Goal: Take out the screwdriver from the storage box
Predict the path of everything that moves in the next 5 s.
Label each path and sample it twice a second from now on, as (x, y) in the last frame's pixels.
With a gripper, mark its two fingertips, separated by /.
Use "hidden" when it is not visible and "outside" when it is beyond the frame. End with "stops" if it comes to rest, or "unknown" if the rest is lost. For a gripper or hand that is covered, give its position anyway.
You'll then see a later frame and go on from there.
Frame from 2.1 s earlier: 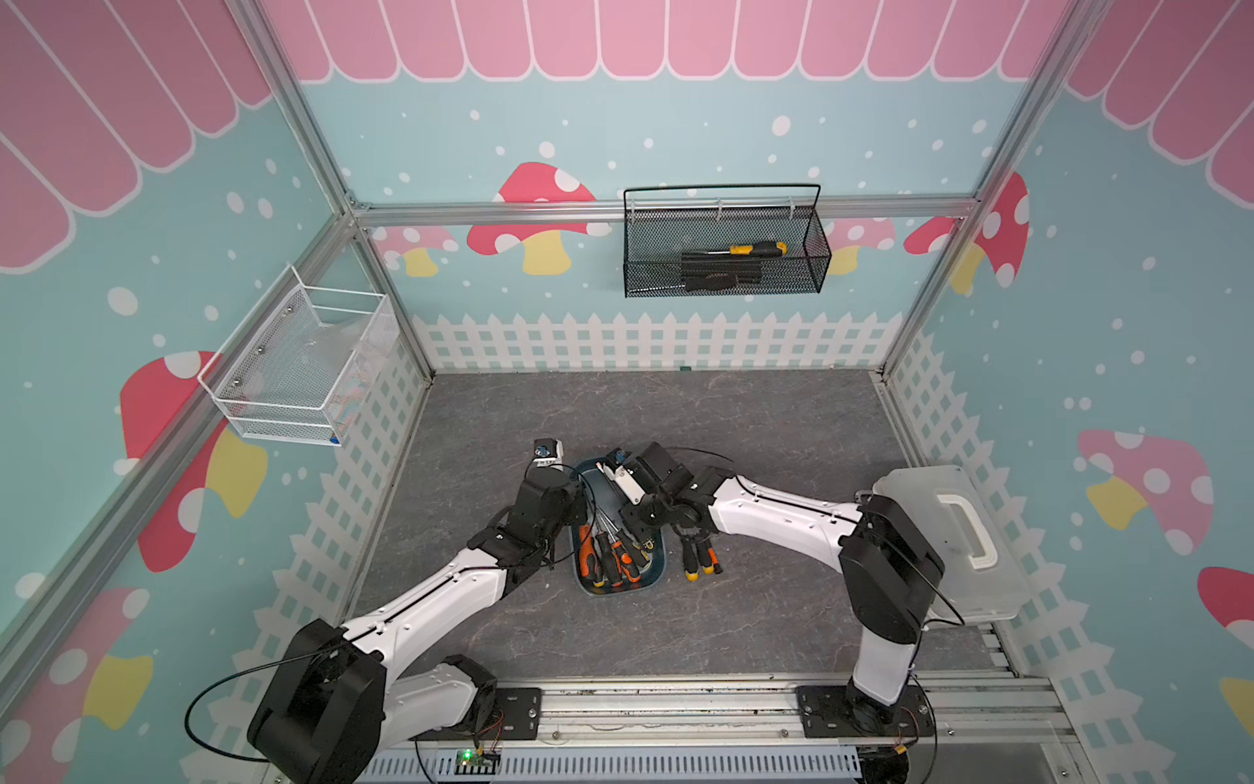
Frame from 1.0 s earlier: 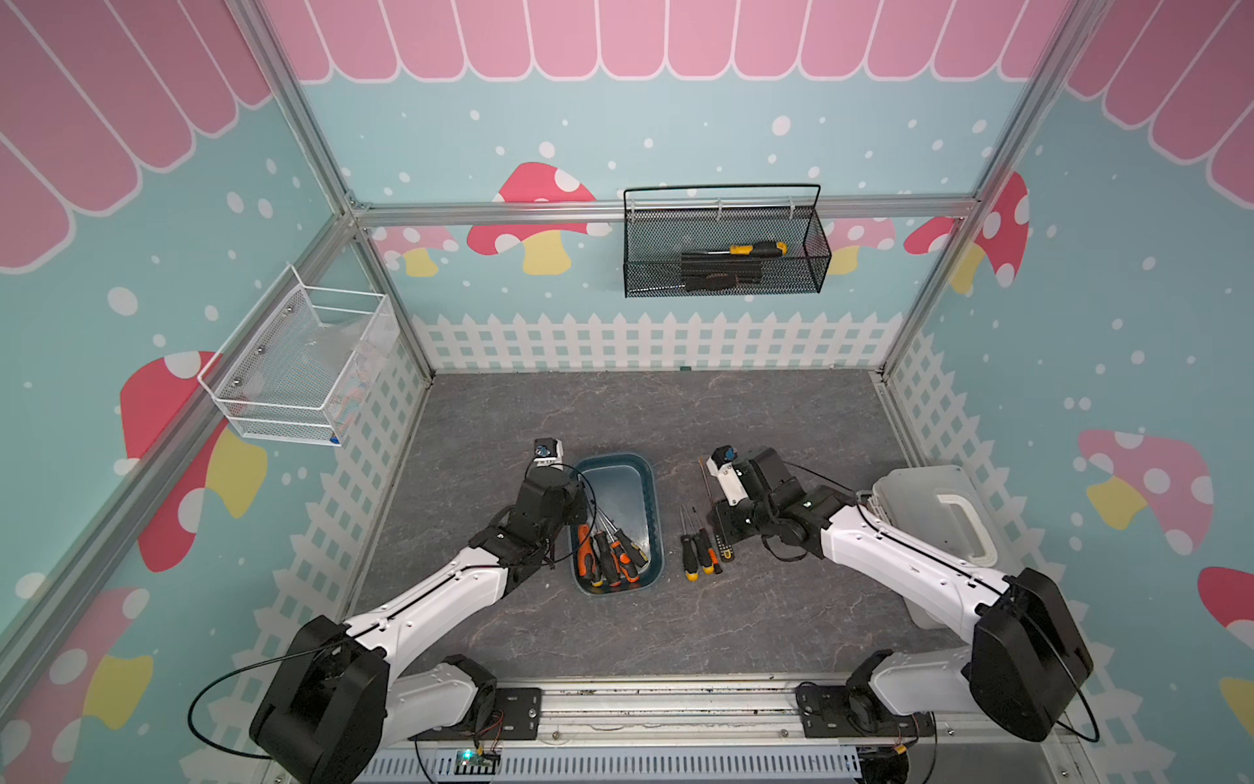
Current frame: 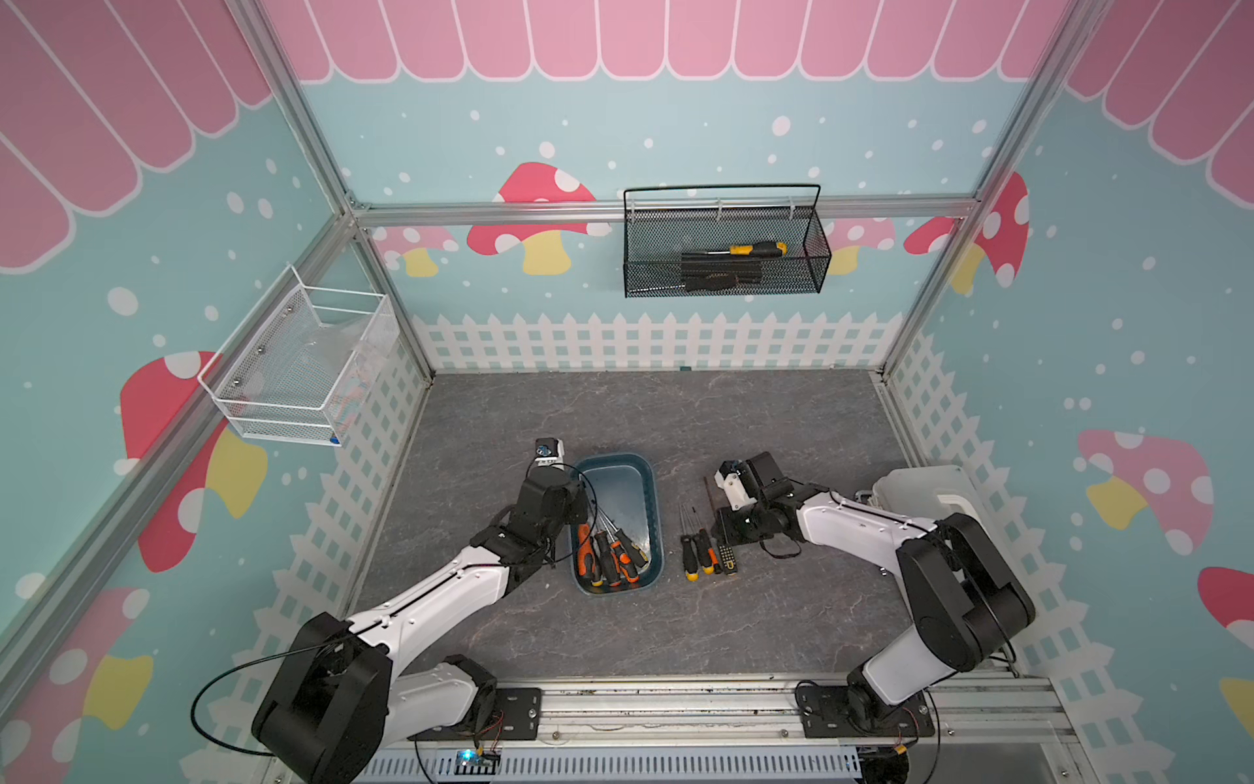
robot's right gripper: (714, 532)/(720, 532) (713, 533)/(719, 533) (711, 532)/(720, 533) (715, 527)/(727, 528) (699, 501)/(715, 496) (644, 523)/(658, 513) (626, 536)/(639, 524) (622, 539)/(635, 527) (618, 540)/(630, 530) (621, 535)/(634, 526) (621, 528)/(630, 522)

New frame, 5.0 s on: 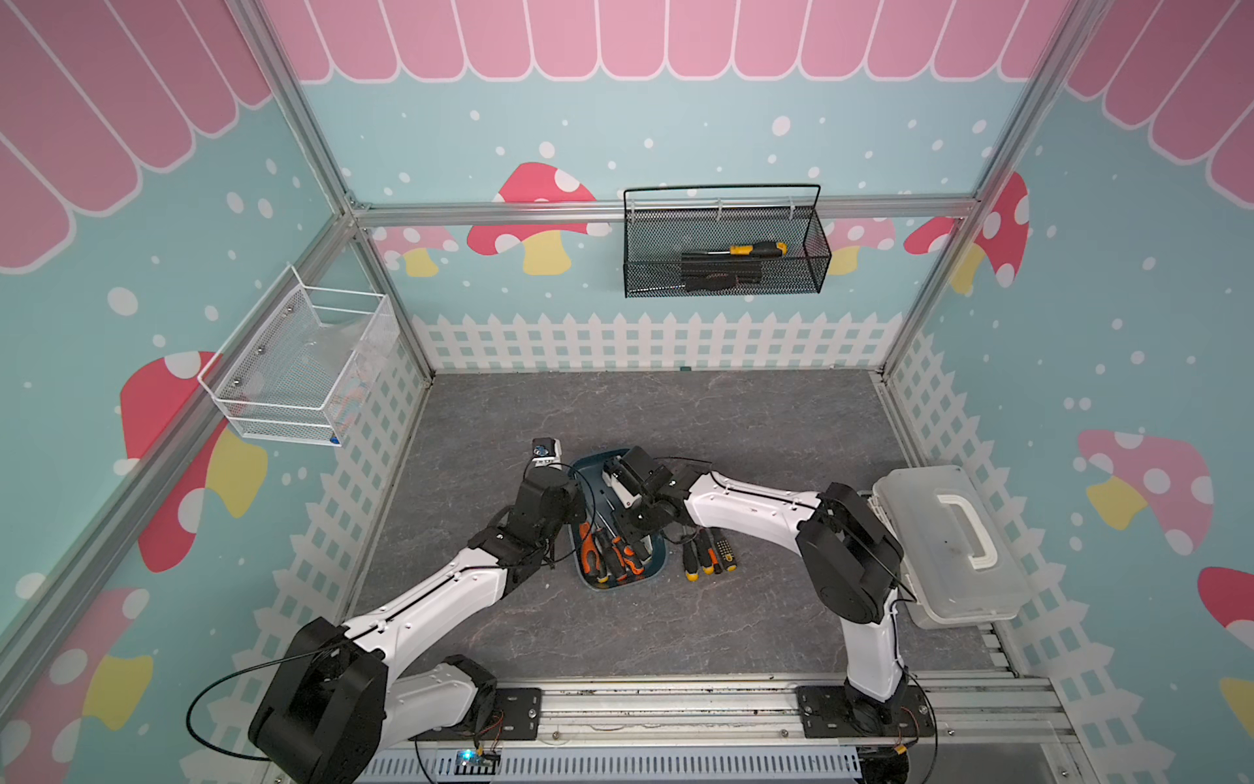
short black and yellow screwdriver: (629, 531) (633, 531) (639, 529) (663, 528) (708, 533) (737, 536) stops
robot's right gripper: (620, 528)/(630, 522) (623, 526)/(628, 523) (625, 522)/(631, 519) (634, 513)/(639, 510) (688, 520)/(694, 517) (736, 527)/(743, 526) (736, 527)/(742, 527) (735, 531)/(741, 531) (733, 532)/(739, 531) (730, 531)/(739, 530) (729, 520)/(739, 520)

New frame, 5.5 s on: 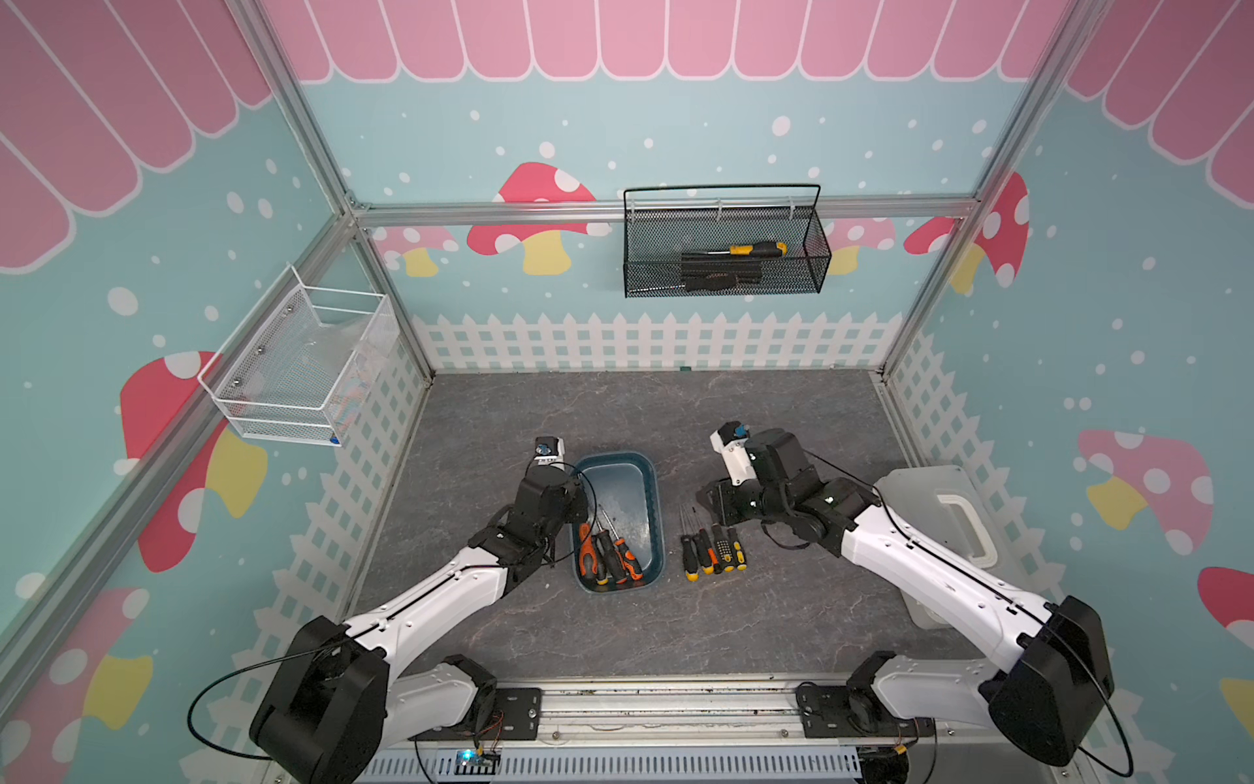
small orange screwdriver: (625, 551) (625, 551) (625, 551) (625, 551) (627, 550) (628, 548) (630, 544) (632, 543) (636, 534) (648, 526) (692, 532)
robot's right gripper: (698, 496)/(710, 493) (642, 536)/(654, 530) (625, 536)/(637, 529) (624, 543)/(635, 535) (620, 547)/(631, 539) (622, 543)/(632, 537) (624, 537)/(630, 534) (625, 534)/(631, 531) (628, 518)/(634, 515) (638, 505)/(644, 501) (721, 514)/(728, 513)

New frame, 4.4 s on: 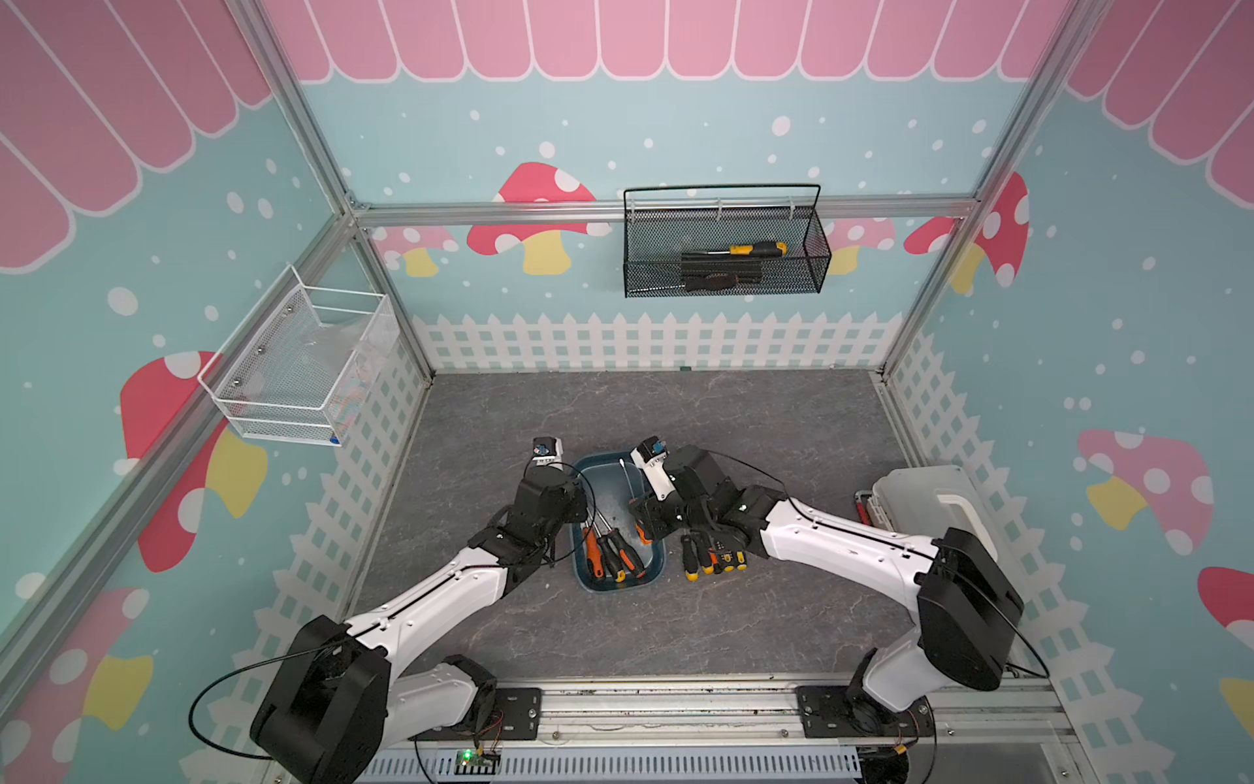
small orange screwdriver: (639, 525) (683, 531) (728, 536) (754, 539) stops
robot's right gripper: (632, 506)/(638, 503) (704, 510)/(711, 508) (743, 520)/(750, 518) (747, 525)/(754, 524) (744, 528)/(751, 527) (743, 531)/(749, 531) (741, 531)/(748, 531) (741, 531)/(747, 531) (740, 531)/(750, 531) (740, 525)/(752, 525) (719, 504)/(736, 502)

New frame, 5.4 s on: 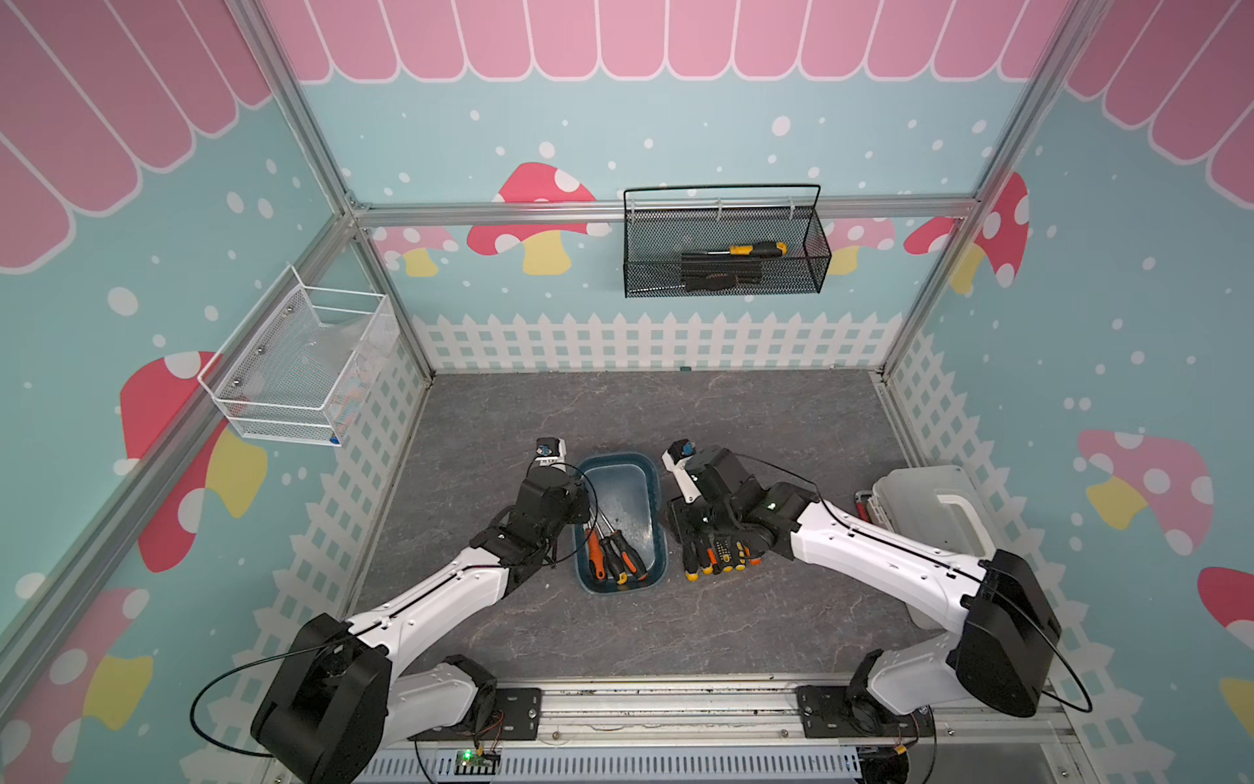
long black and orange screwdriver: (619, 543) (619, 543) (619, 543) (621, 543) (623, 540) (626, 535) (630, 528) (668, 513) (730, 512) (761, 520) (763, 527)
robot's right gripper: (658, 516)/(676, 509) (623, 530)/(641, 520) (619, 540)/(637, 530) (615, 545)/(633, 535) (615, 543)/(627, 536) (615, 540)/(623, 536) (622, 531)/(630, 526) (654, 513)/(662, 509) (738, 516)/(746, 514) (756, 524)/(765, 523) (757, 528)/(765, 527)

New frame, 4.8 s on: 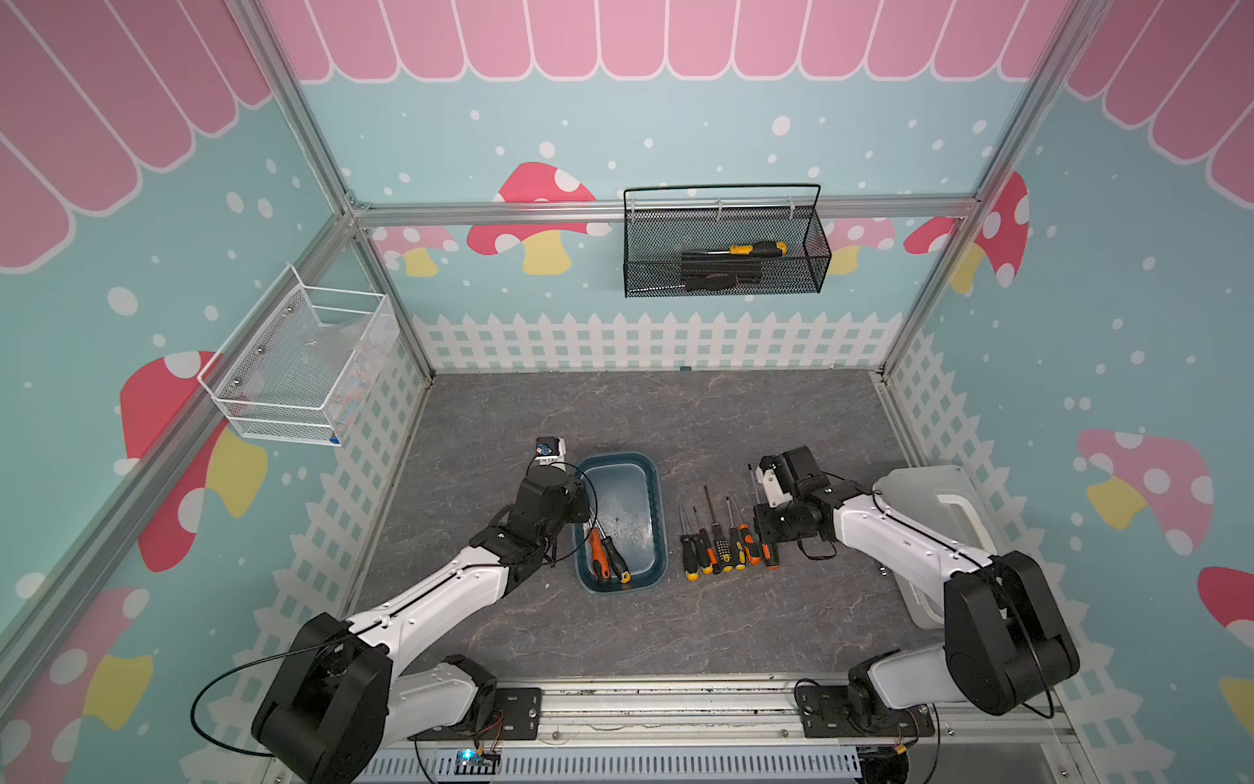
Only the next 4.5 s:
robot's right gripper: (758, 528)/(767, 527) (756, 529)/(765, 528) (756, 526)/(764, 525) (754, 527)/(765, 526) (754, 526)/(765, 526) (752, 508)/(765, 509) (703, 496)/(718, 492) (634, 530)/(649, 522) (612, 545)/(626, 536) (607, 552)/(621, 543)

